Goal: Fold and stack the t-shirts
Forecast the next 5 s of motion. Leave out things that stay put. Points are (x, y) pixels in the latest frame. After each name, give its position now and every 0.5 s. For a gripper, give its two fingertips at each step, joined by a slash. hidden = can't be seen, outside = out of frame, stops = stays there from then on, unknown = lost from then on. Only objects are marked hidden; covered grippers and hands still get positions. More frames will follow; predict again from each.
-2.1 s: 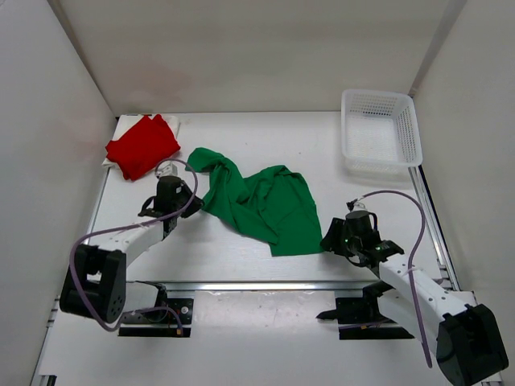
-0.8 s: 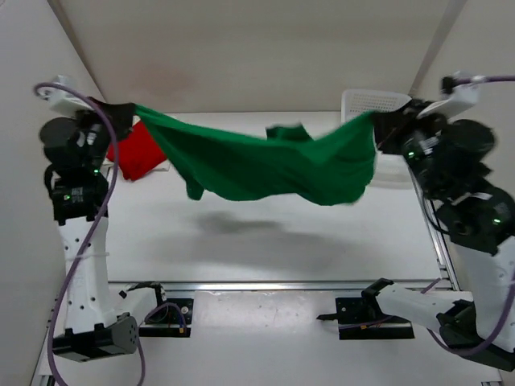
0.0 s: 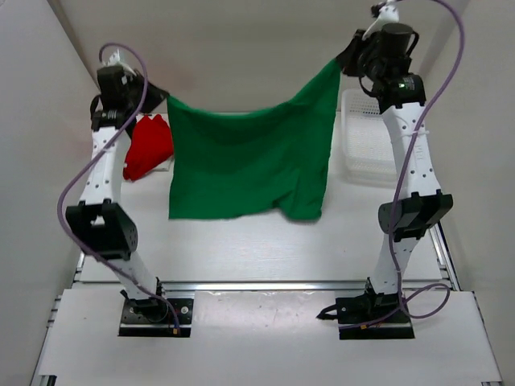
green t-shirt: (256, 156) (268, 96) (263, 155) (259, 197) (260, 189) (261, 182) (262, 181) (261, 183) (261, 186) stops
robot's left gripper: (165, 92)/(165, 92) (120, 61)/(120, 61) (159, 202)/(159, 202) (164, 222)/(164, 222) (166, 202)/(166, 202) (165, 192)/(167, 189) (174, 192)/(178, 187) (200, 210)/(203, 207) (201, 226)/(205, 222) (215, 223)/(219, 220) (243, 224)/(247, 222)
robot's right gripper: (340, 56)/(340, 56) (381, 20)/(381, 20) (337, 211)/(337, 211) (330, 236)/(330, 236) (334, 197)/(334, 197) (326, 169)/(326, 169) (328, 181)/(329, 181) (337, 223)/(337, 223) (336, 220)/(337, 220) (298, 208)/(300, 208) (291, 203)/(292, 203)

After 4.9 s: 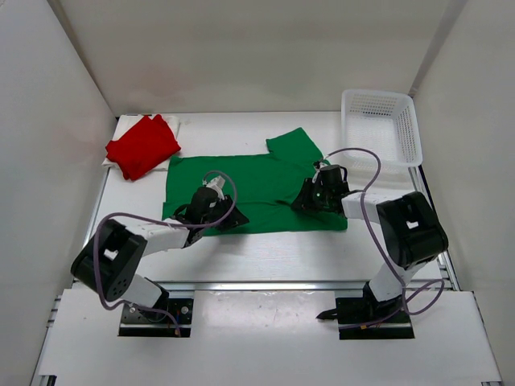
green t-shirt: (259, 189) (259, 189) (259, 189) (259, 189) (259, 189) (259, 189) (262, 201) (263, 213) stops
robot's left gripper: (243, 221)/(248, 220) (242, 224)/(246, 222) (244, 224)/(248, 222) (242, 226)/(246, 224) (241, 225)/(245, 223) (243, 223)/(248, 221) (246, 235)/(249, 233) (222, 208)/(225, 206) (179, 184)/(181, 183) (165, 186)/(174, 178) (166, 177)/(172, 173)
robot's right gripper: (292, 205)/(294, 206) (272, 166)/(273, 166) (292, 198)/(297, 199) (288, 200)/(292, 200) (277, 177)/(278, 177) (287, 193)/(288, 193) (321, 225)/(321, 225) (318, 214)/(318, 214) (296, 221)/(296, 221) (293, 215)/(293, 215) (293, 217)/(293, 217)

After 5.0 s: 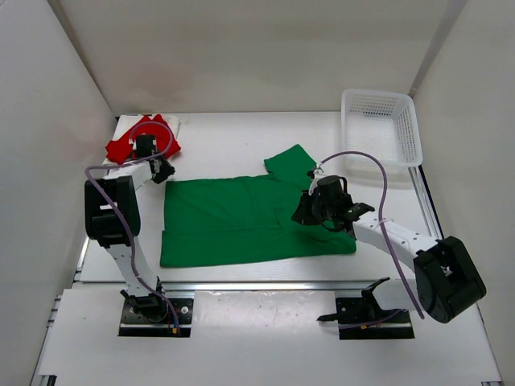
green t-shirt: (262, 215) (262, 215) (262, 215) (262, 215) (262, 215) (262, 215) (262, 216) (256, 219) (259, 228) (261, 230) (262, 231)
robot's left gripper: (166, 177)/(172, 173) (160, 184)/(169, 177) (165, 184)/(171, 180) (169, 181)/(169, 181) (174, 183)/(174, 183) (175, 181)/(175, 181) (176, 179)/(176, 179) (170, 179)/(170, 179) (164, 197)/(164, 197) (161, 217)/(166, 208) (207, 205)/(211, 202)
robot's right gripper: (293, 217)/(293, 217) (293, 216)/(293, 216) (294, 214)/(294, 214) (289, 170)/(293, 170) (294, 141)/(301, 141) (296, 148)/(299, 147) (309, 152)/(309, 152) (330, 182)/(330, 182) (339, 211)/(339, 211) (338, 235)/(340, 236) (303, 203)/(303, 203)

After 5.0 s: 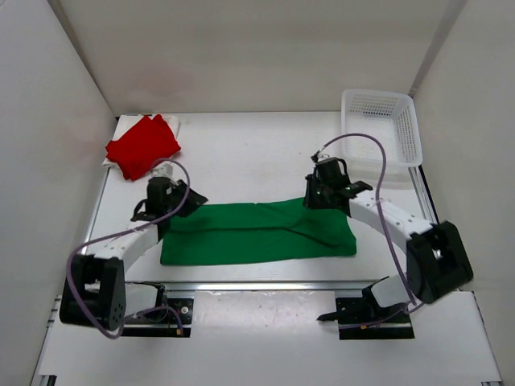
green t-shirt: (262, 231) (261, 234) (261, 235) (261, 235) (261, 235) (261, 236) (257, 231) (246, 196) (247, 186) stops
robot's left gripper: (203, 202)/(207, 199) (231, 222)/(235, 221) (233, 224)/(237, 223) (238, 227)/(242, 226) (239, 225)/(243, 224) (234, 215)/(238, 214) (194, 226)/(196, 222) (187, 215)/(189, 211) (216, 221)/(221, 219) (217, 222)/(221, 220) (211, 219)/(215, 218)
robot's right gripper: (304, 203)/(304, 203) (301, 227)/(301, 227) (293, 242)/(296, 241) (301, 239)/(305, 238) (294, 245)/(294, 245) (292, 246)/(294, 246) (308, 221)/(308, 221) (278, 161)/(278, 161) (275, 116)/(279, 117) (267, 200)/(272, 198) (239, 227)/(244, 227)

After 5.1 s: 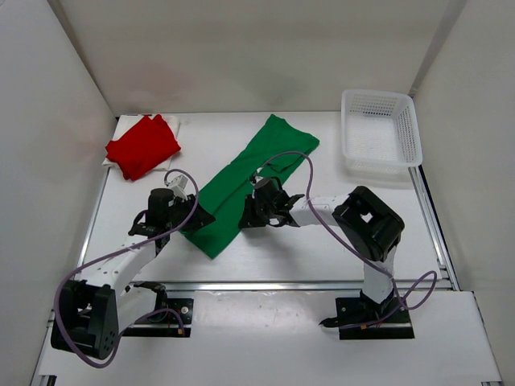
green t-shirt: (248, 185) (268, 193) (274, 195) (273, 197) (273, 194) (274, 182) (275, 176) (275, 176) (270, 183) (266, 186) (264, 186)
robot's left gripper: (210, 220)/(215, 218) (225, 238)/(232, 238) (227, 252)/(239, 254) (235, 259)/(237, 259) (229, 260)/(230, 260) (244, 181)/(244, 180) (246, 174)/(252, 172) (246, 192)/(251, 190) (242, 226)/(247, 225) (250, 197)/(255, 195) (238, 187)/(244, 183)
robot's right gripper: (240, 226)/(241, 226) (297, 227)/(303, 229) (296, 266)/(303, 267) (295, 269)/(295, 269) (294, 269)/(294, 269) (308, 192)/(308, 192) (304, 182)/(305, 182) (289, 183)/(289, 183) (287, 221)/(287, 221) (296, 221)/(296, 221) (300, 226)/(301, 226)

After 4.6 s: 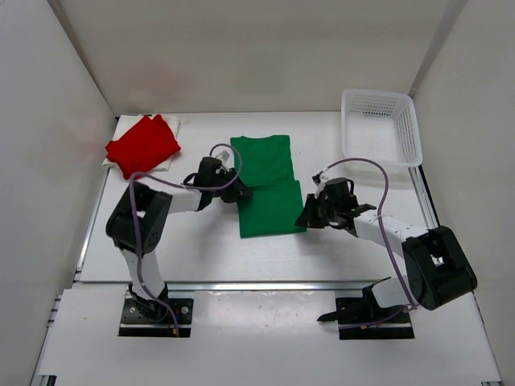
green t-shirt: (266, 187) (264, 186) (263, 185) (263, 191) (265, 206) (266, 191) (267, 187) (264, 195) (263, 201) (266, 181) (270, 149)
robot's left gripper: (248, 196)/(252, 193) (236, 187)/(244, 183) (226, 229)/(239, 225) (234, 235)/(234, 235) (233, 221)/(233, 221) (242, 160)/(243, 160) (233, 161)/(241, 155) (244, 214)/(249, 211) (220, 211)/(237, 203) (260, 192)/(261, 192) (234, 111)/(235, 110)
robot's right gripper: (296, 223)/(296, 223) (300, 225)/(303, 226) (295, 226)/(299, 227) (295, 233)/(295, 233) (296, 237)/(296, 237) (299, 165)/(299, 165) (298, 166)/(298, 166) (289, 211)/(289, 211) (291, 215)/(298, 215) (295, 223)/(301, 223) (297, 223)/(302, 224)

